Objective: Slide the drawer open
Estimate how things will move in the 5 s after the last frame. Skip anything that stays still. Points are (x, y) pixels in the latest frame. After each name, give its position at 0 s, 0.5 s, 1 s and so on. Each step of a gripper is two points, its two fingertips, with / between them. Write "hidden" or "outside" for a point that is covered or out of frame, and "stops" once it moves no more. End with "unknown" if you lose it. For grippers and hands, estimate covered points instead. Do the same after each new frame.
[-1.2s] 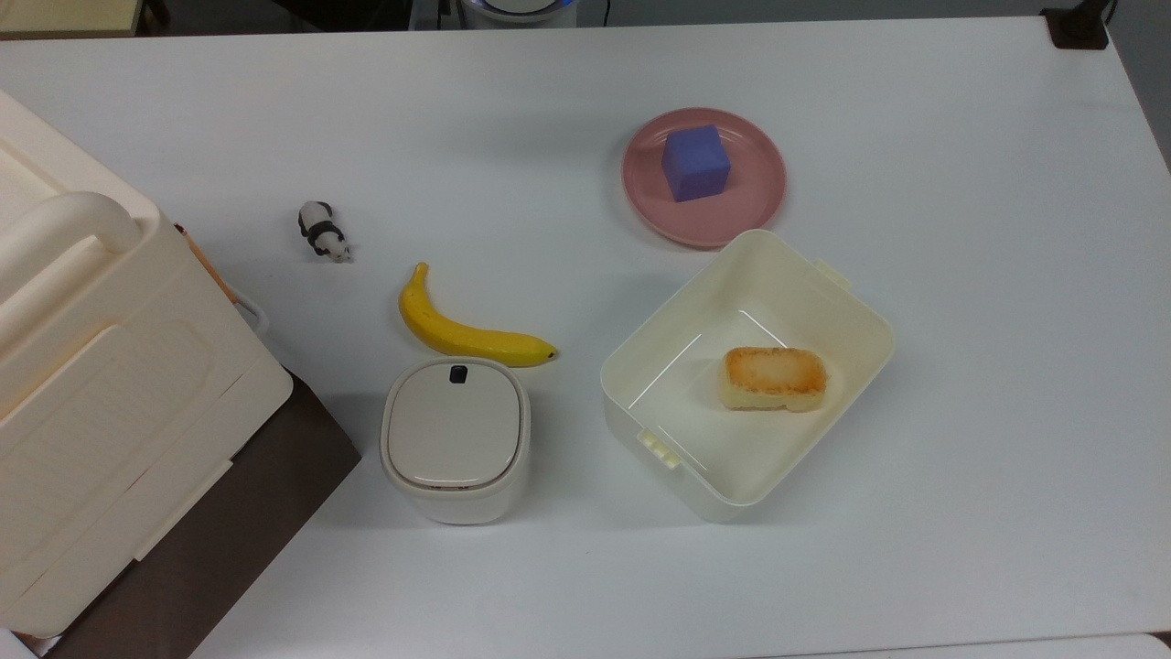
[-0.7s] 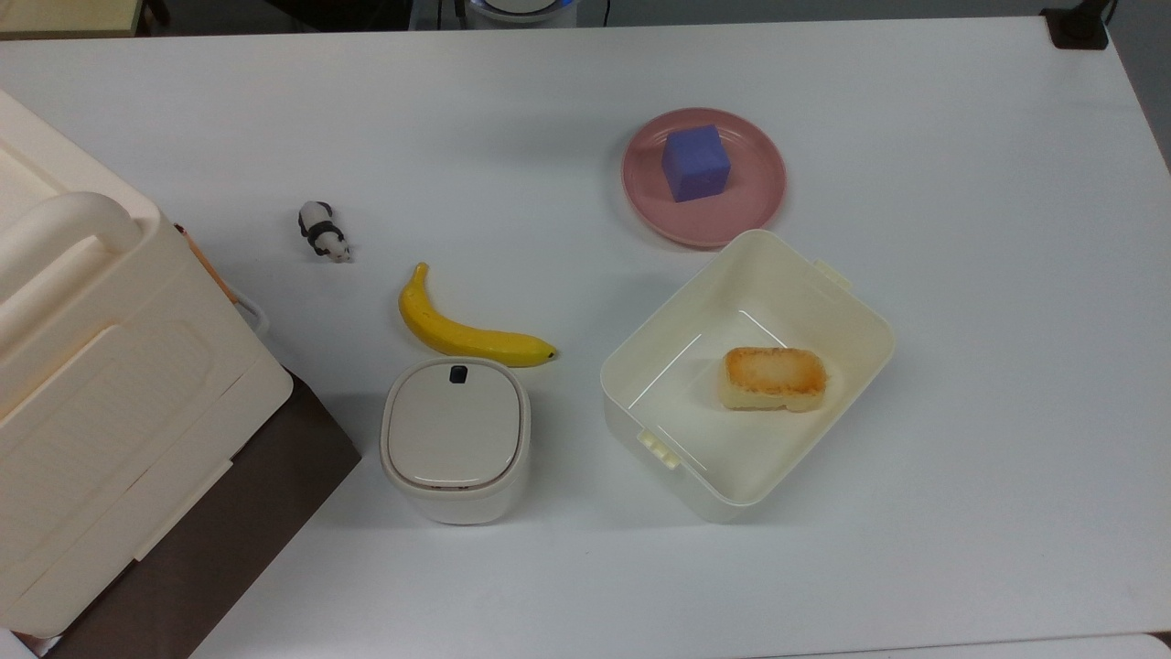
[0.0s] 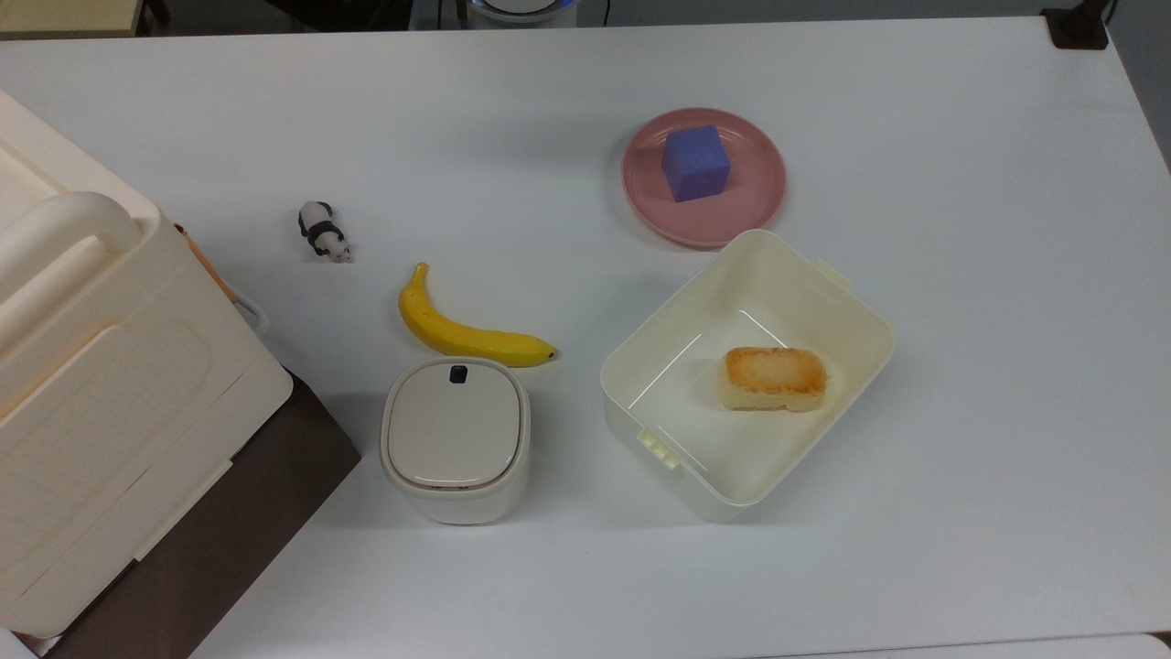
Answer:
gripper: outside/(460, 11) outside/(467, 13) outside/(469, 14) (381, 5)/(486, 22) (323, 107)/(425, 127) (266, 177)/(366, 201) (220, 229)/(320, 246) (196, 242)/(295, 231) (190, 280)/(285, 266) (195, 288)/(288, 273) (215, 295)/(309, 288)

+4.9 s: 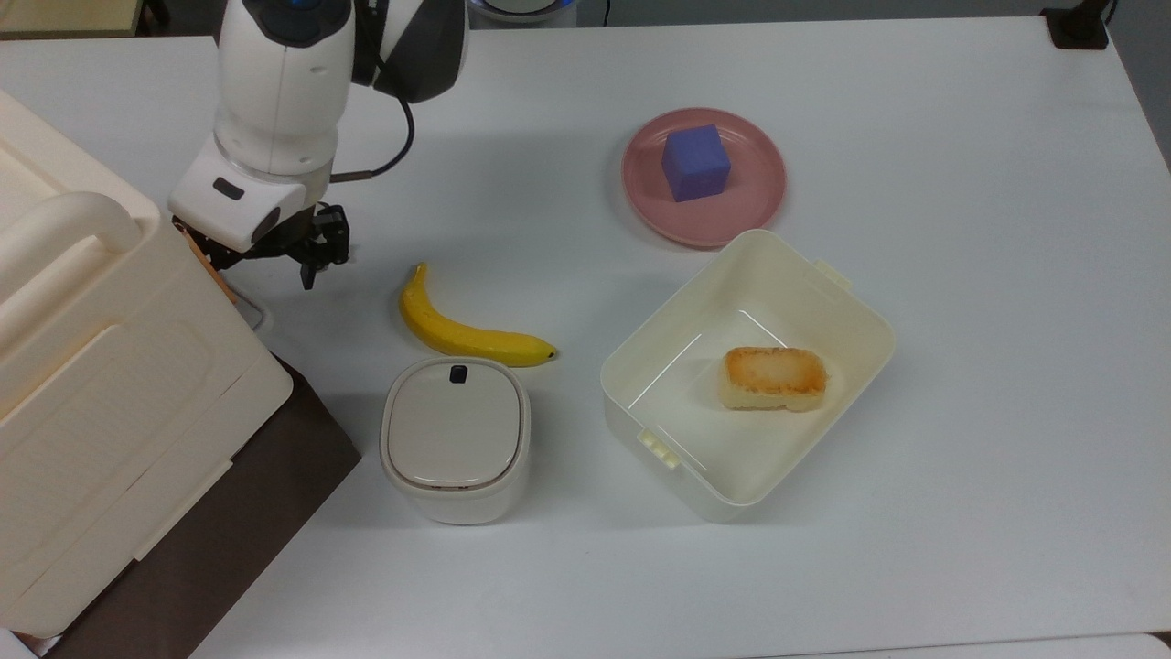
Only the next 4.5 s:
brown wooden drawer with white handle: (128, 357) (139, 348) (153, 339) (189, 318) (197, 311) (220, 294) stops
gripper: (209, 293)/(302, 285) (225, 292)/(319, 296) (241, 284)/(334, 297) (301, 281)/(393, 295) (318, 279)/(409, 293) (353, 268)/(443, 281) (366, 250)/(456, 265) (389, 172)/(485, 193) (405, 71)/(504, 95) (364, 31)/(462, 59)

